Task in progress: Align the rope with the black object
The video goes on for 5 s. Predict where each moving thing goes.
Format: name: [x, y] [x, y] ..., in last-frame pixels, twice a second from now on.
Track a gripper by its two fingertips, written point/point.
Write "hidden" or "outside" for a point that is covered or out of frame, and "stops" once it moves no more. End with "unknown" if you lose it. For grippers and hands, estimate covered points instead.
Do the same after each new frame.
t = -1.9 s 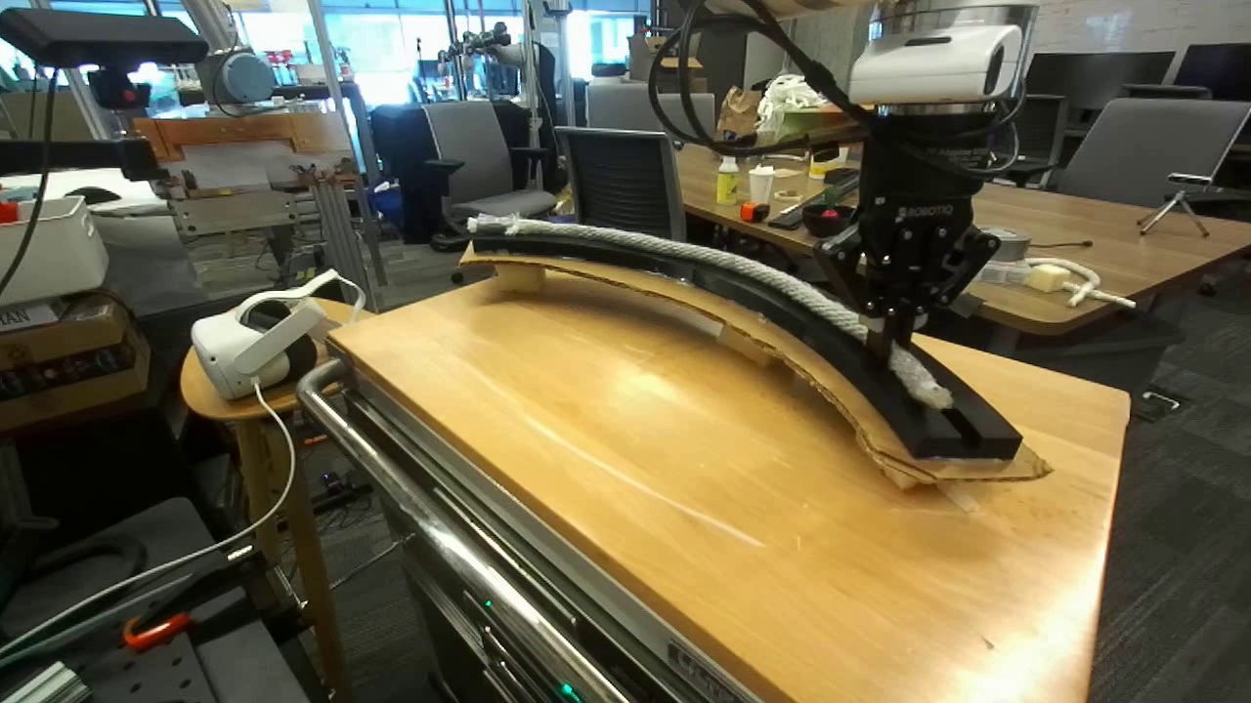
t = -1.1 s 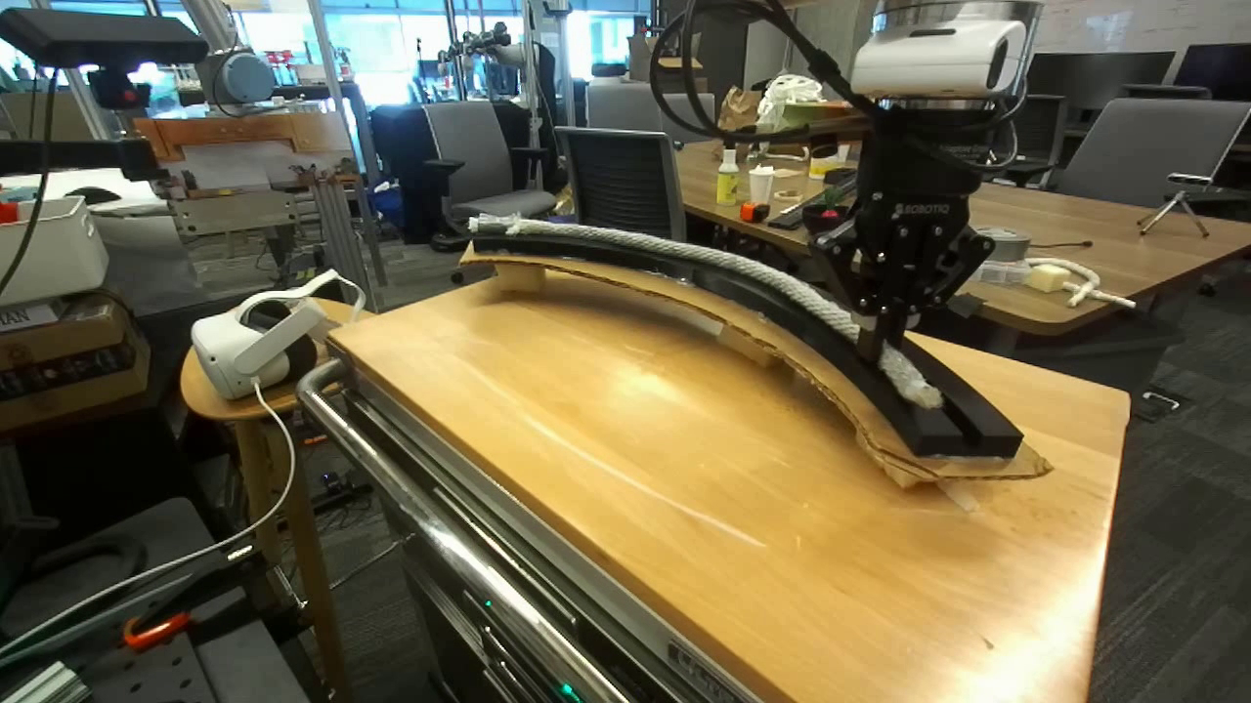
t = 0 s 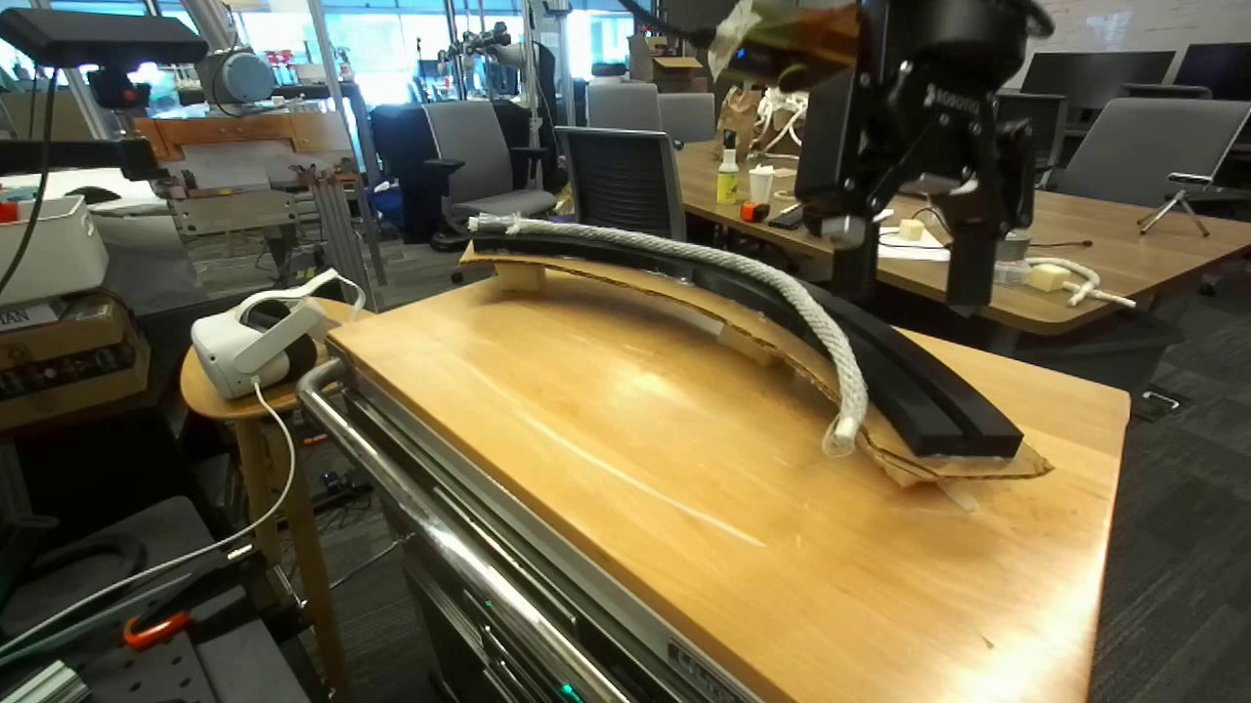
gripper: [856, 299]/[964, 306] [878, 188]/[1017, 179] [830, 216]/[982, 210] [682, 285]/[851, 300] [703, 267]/[867, 261] [724, 249]/[865, 235] [722, 259]/[857, 250] [791, 256]/[925, 230] [785, 265]/[909, 238] [747, 287]/[857, 274] [746, 308]/[854, 294]

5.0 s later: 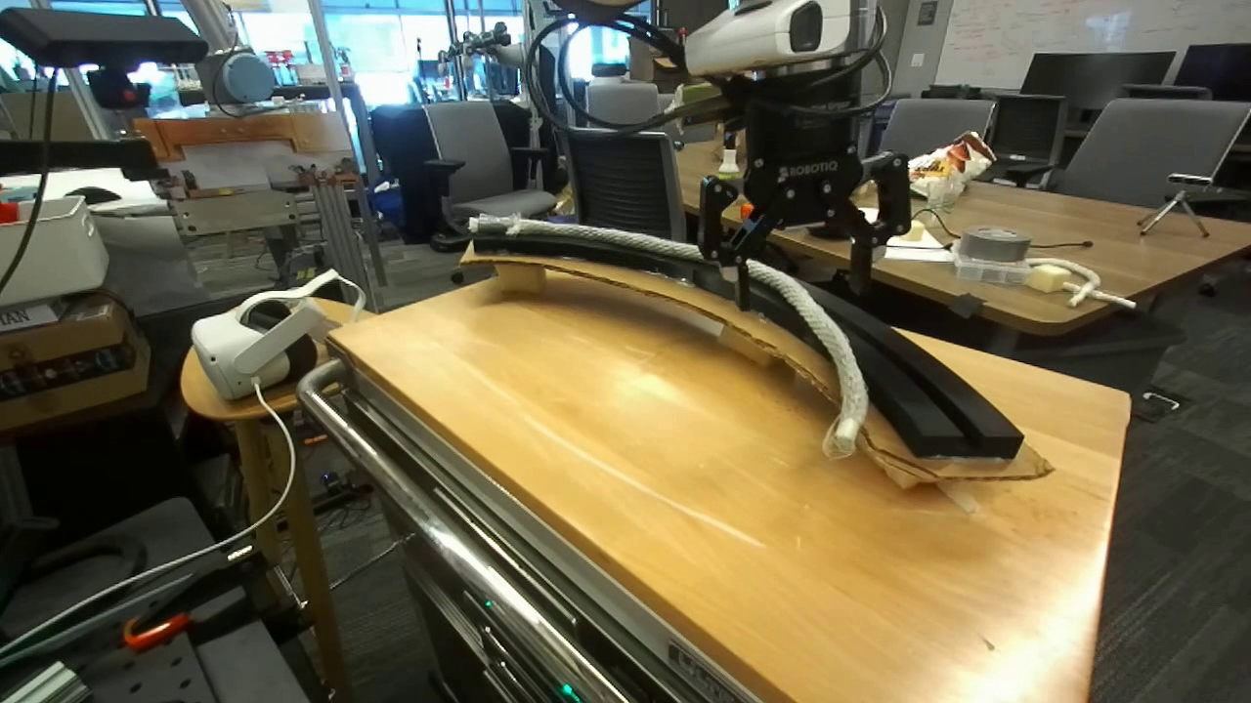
white rope: [721, 260] [721, 260] [721, 260] [722, 260] [731, 262] [739, 264] stops
gripper: [746, 308]/[854, 294] [761, 339]/[856, 323] [784, 351]/[854, 340] [802, 348]/[839, 341] [835, 343]/[847, 340] [873, 301]/[884, 296] [872, 308]/[880, 304] [865, 340]/[873, 336] [848, 341]/[857, 338] [855, 347]/[864, 345] [868, 346]/[877, 344]

